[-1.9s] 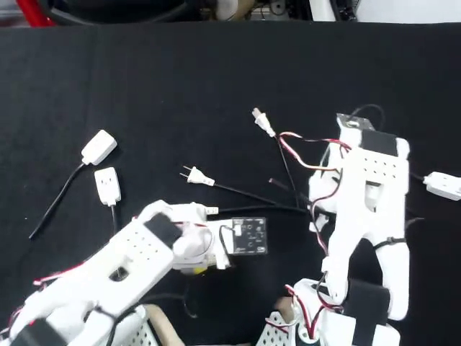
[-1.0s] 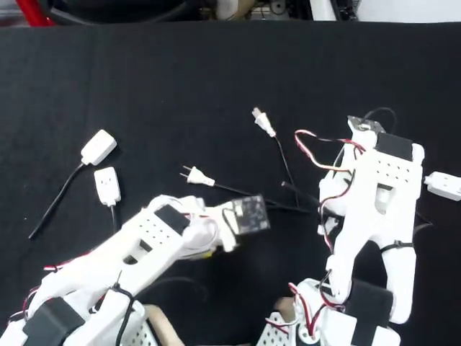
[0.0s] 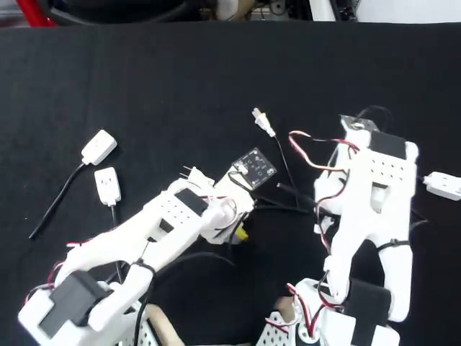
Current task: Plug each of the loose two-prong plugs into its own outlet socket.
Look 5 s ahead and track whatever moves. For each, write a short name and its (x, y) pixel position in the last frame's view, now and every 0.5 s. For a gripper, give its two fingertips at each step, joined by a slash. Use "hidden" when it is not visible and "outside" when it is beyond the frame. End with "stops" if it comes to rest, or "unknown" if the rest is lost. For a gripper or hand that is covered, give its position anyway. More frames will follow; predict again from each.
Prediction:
white outlet socket with black cord: (223, 225) (229, 217) stops
left gripper: (247, 237)/(212, 209) (205, 199)/(167, 183) (140, 205)/(105, 201) (126, 221)/(106, 216) stops
right gripper: (350, 210)/(359, 220) (308, 205)/(318, 213) (256, 207)/(269, 210) (251, 204)/(264, 205) (257, 197)/(269, 198) (252, 196)/(264, 197) (251, 198)/(263, 199) (250, 200)/(262, 201) (246, 200)/(259, 202) (243, 201)/(255, 202) (240, 201)/(252, 202)

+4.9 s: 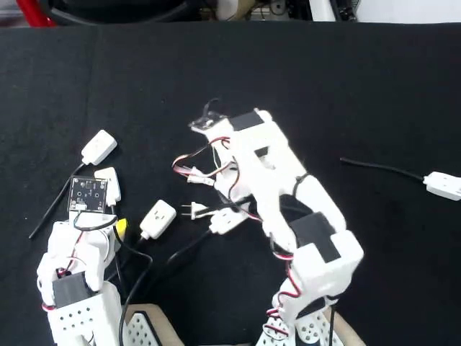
white outlet socket with black cord: (229, 217) (230, 216) (275, 216) (350, 216) (415, 216) (436, 216) stops
right gripper: (240, 201)/(252, 203) (240, 201)/(253, 202) (287, 201)/(298, 205) (364, 203)/(374, 210) (430, 204)/(438, 215) (449, 205)/(455, 217) (447, 201)/(455, 214) (444, 192)/(457, 213) (431, 179)/(445, 203) (350, 189)/(371, 204) (270, 198)/(297, 204)

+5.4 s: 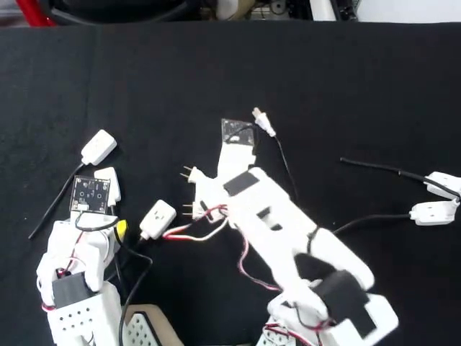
white two-prong plug with black cord: (202, 210) (202, 210) (202, 210) (202, 221) (202, 231) (226, 228) (236, 217) (238, 220) (240, 225) (243, 228) (242, 229)
right gripper: (206, 205)/(238, 205) (208, 209)/(238, 208) (203, 210)/(232, 208) (199, 214)/(222, 217) (194, 219)/(212, 226) (216, 216)/(233, 216) (226, 208)/(243, 205) (229, 213)/(245, 209) (231, 218)/(247, 214) (234, 221)/(249, 217) (234, 223)/(249, 219)

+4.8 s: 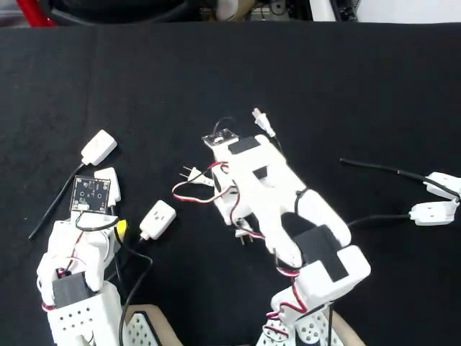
white two-prong plug with black cord: (243, 228) (241, 230) (236, 235) (233, 238) (231, 237) (230, 237) (225, 221) (207, 172) (196, 192) (198, 199) (210, 203)
left gripper: (126, 221)/(107, 216) (126, 221)/(107, 216) (126, 221)/(107, 216) (126, 221)/(107, 216) (126, 221)/(107, 216) (126, 221)/(107, 216) (126, 221)/(107, 216) (157, 220)/(121, 209) (202, 204)/(160, 187) (193, 197)/(155, 180) (158, 173)/(117, 169)
right gripper: (234, 222)/(250, 218) (233, 225)/(248, 221) (228, 230)/(243, 226) (225, 233)/(239, 230) (224, 233)/(238, 229) (223, 233)/(237, 229) (218, 221)/(231, 216) (201, 173)/(215, 169) (188, 197)/(202, 188) (189, 203)/(201, 194) (201, 207)/(212, 197)

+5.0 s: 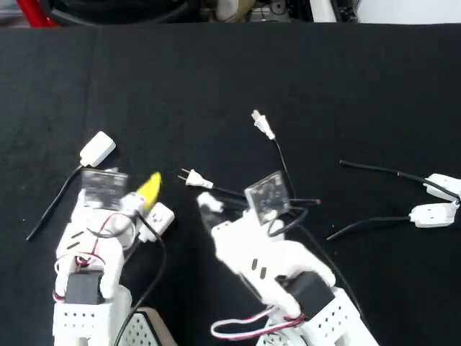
white two-prong plug with black cord: (210, 203) (191, 225) (197, 223) (206, 216) hidden hidden hidden hidden hidden hidden hidden
left gripper: (158, 173)/(117, 169) (187, 188)/(147, 181) (180, 189)/(139, 183) (161, 187)/(119, 185) (136, 192)/(96, 192) (110, 197)/(73, 200) (127, 180)/(85, 183) (124, 182)/(91, 183) (144, 189)/(108, 186) (148, 189)/(110, 185) (140, 184)/(102, 182)
right gripper: (201, 207)/(212, 197) (183, 231)/(195, 219) (188, 229)/(200, 217) (204, 215)/(216, 206) (241, 186)/(253, 179) (277, 156)/(290, 151) stops

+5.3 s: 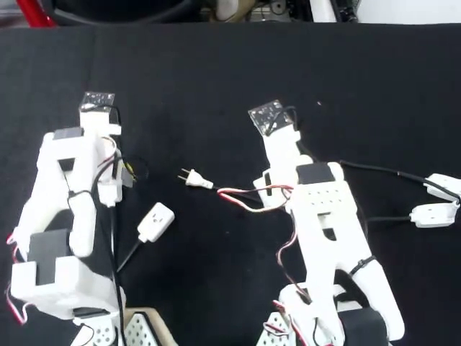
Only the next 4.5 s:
white outlet socket with black cord: (109, 187) (110, 190) (110, 192) (111, 194) (112, 193) (112, 193) hidden (105, 195) (97, 195) (90, 195)
left gripper: (136, 181)/(97, 180) (135, 189)/(97, 186) (134, 196)/(98, 191) (127, 197)/(92, 192) (112, 189)/(78, 187) (113, 187)/(80, 185) (143, 193)/(108, 188) (142, 198)/(107, 191) (116, 194)/(83, 191) (106, 195)/(75, 194)

